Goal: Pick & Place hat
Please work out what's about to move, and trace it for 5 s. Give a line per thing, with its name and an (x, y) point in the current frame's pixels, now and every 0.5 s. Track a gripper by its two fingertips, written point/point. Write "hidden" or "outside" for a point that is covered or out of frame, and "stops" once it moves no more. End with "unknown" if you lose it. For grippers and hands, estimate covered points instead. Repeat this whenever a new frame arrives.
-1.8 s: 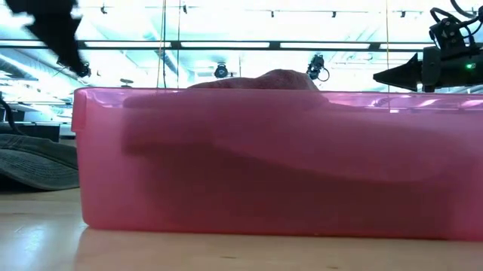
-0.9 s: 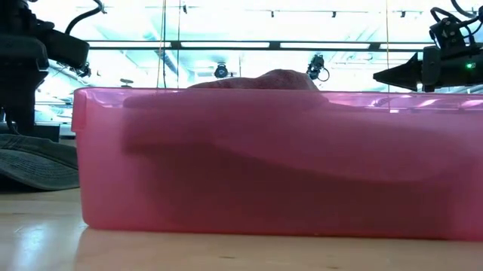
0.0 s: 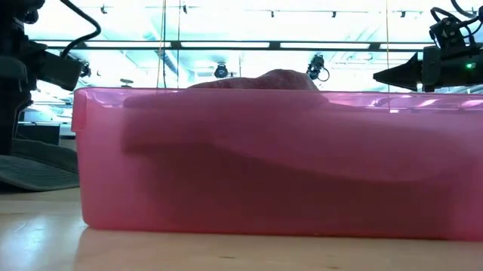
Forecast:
dark gray cap: (47, 165) (55, 147) (116, 97) (176, 55) (203, 52) (231, 50) (240, 65) (248, 80) (256, 95) (262, 109) (268, 123)
robot's left gripper: (8, 153)/(5, 154) (34, 129)/(33, 129) (104, 86)/(104, 86) (155, 49)/(155, 49) (183, 47)/(183, 47) (206, 45)/(206, 45) (238, 72)/(238, 72) (234, 87)/(234, 87) (238, 81)/(237, 83) (242, 76)/(236, 84) (260, 39)/(260, 40)

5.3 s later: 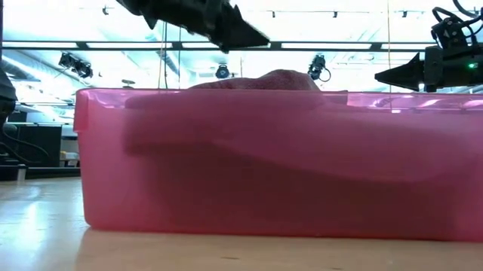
robot's left gripper: (263, 43)/(263, 41) (274, 128)/(275, 127) (277, 139)/(278, 139) (274, 93)/(275, 92) (272, 74)/(272, 71) (242, 48)/(240, 45) (166, 23)/(164, 20) (125, 13)/(121, 9) (118, 25)/(114, 22) (122, 71)/(118, 69) (122, 74)/(118, 72)

